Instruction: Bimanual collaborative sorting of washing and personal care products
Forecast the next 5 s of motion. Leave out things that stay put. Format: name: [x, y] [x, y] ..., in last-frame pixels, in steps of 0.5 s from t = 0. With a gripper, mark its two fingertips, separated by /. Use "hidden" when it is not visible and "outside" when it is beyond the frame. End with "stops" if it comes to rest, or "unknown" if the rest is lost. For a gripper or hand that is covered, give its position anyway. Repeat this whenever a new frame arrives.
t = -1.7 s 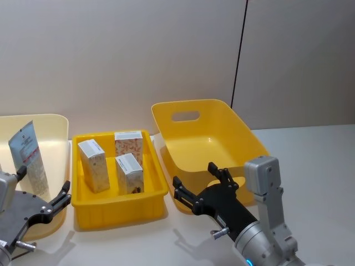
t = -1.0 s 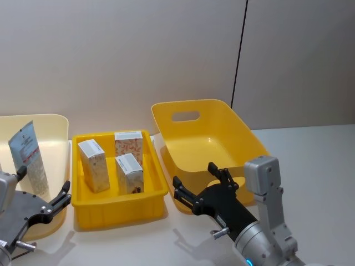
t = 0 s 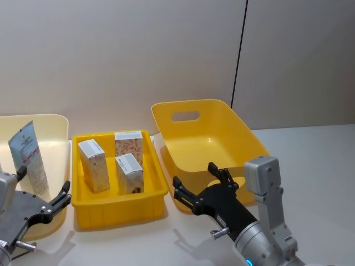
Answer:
right gripper: [176, 180]/[211, 166] [165, 178]/[200, 162] [154, 176]/[189, 159] [143, 176]/[180, 161] [130, 177]/[168, 163] [110, 177]/[150, 164] [110, 171]/[148, 158] [112, 168]/[150, 155] [113, 170]/[147, 159] [117, 170]/[146, 161] [123, 170]/[148, 161]

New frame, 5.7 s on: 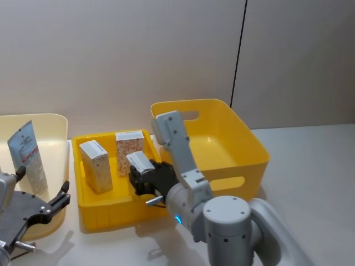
white patterned carton: [140, 176] [153, 145] [179, 117] [210, 90] [235, 99] [234, 151] [217, 170] [209, 173] stops
left gripper: [22, 169]/[67, 185] [22, 169]/[67, 185] [22, 169]/[67, 185] [22, 169]/[67, 185] [23, 169]/[67, 184] [23, 169]/[68, 184] [23, 169]/[68, 184] [19, 165]/[60, 178] [11, 159]/[48, 168] [3, 152]/[35, 158] [0, 151]/[31, 154]
right gripper: [132, 169]/[151, 162] [148, 137]/[168, 131] [177, 108]/[197, 105] [210, 79]/[231, 80] [233, 87]/[254, 87] [240, 100]/[273, 100] [242, 105]/[280, 105] [244, 107]/[283, 107] stops

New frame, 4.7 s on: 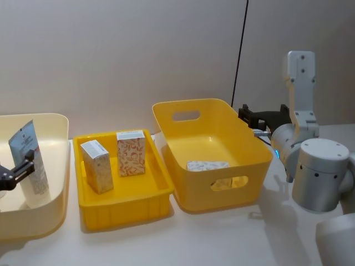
blue and white cleanser tube: [30, 163] [30, 163] [30, 163] [31, 164] [33, 164] [34, 164] [34, 163] [35, 149] [45, 105] [67, 67] [95, 58]
left gripper: [0, 150]/[30, 154] [0, 151]/[32, 155] [6, 150]/[42, 155] [12, 150]/[47, 154] [21, 151]/[41, 152] [23, 151]/[40, 151] [23, 149]/[40, 150] [22, 135]/[39, 136] [32, 94]/[48, 95] [53, 55]/[70, 57] [81, 45]/[98, 47]
right gripper: [245, 108]/[283, 108] [245, 108]/[283, 108] [245, 108]/[283, 108] [245, 108]/[283, 108] [245, 108]/[283, 108] [245, 108]/[283, 108] [245, 108]/[283, 108] [245, 108]/[283, 108] [244, 108]/[283, 107] [238, 105]/[277, 104] [215, 100]/[252, 95]

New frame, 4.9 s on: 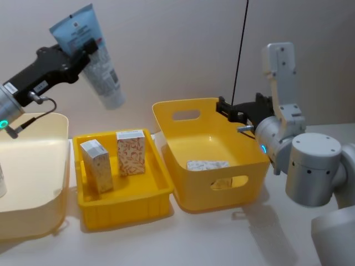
blue and white cleanser tube: [90, 56] [111, 65] [118, 71] [120, 74] [122, 76] [120, 78] [114, 80] [112, 80] stops
left gripper: [77, 43]/[93, 45] [97, 51]/[113, 53] [105, 57]/[121, 59] [107, 60]/[123, 63] [109, 62]/[125, 64] [108, 64]/[124, 66] [102, 66]/[118, 68] [100, 67]/[116, 69] stops
right gripper: [221, 100]/[259, 96] [193, 98]/[230, 90] [182, 99]/[217, 87] [173, 103]/[206, 87] [165, 113]/[192, 91] [151, 114]/[177, 90] [129, 109]/[155, 86] [119, 111]/[146, 87] [111, 114]/[139, 89] [107, 118]/[134, 94] [104, 119]/[132, 96]

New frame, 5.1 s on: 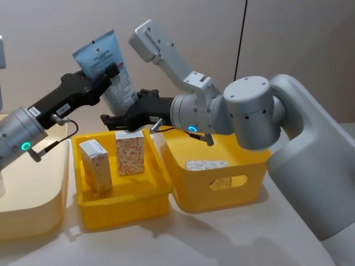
blue and white cleanser tube: [110, 80] [110, 81] [110, 81] [110, 81] [111, 81] [111, 81] [112, 81] [139, 68] [188, 64] [205, 75] [221, 126]
left gripper: [99, 67]/[115, 69] [99, 67]/[115, 69] [99, 67]/[115, 69] [99, 67]/[116, 69] [99, 66]/[118, 70] [100, 62]/[124, 72] [101, 61]/[126, 72] [101, 61]/[126, 73] stops
right gripper: [104, 119]/[131, 96] [105, 115]/[128, 100] [105, 115]/[128, 100] [105, 115]/[128, 100] [106, 115]/[128, 100] [106, 115]/[128, 100] [107, 114]/[129, 99] [133, 100]/[155, 86] [180, 92]/[201, 81] [196, 102]/[219, 92] [192, 109]/[222, 93]

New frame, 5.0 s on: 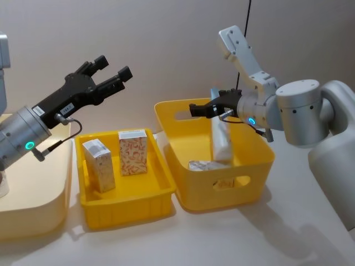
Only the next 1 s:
blue and white cleanser tube: [221, 126] [215, 137] [209, 148]

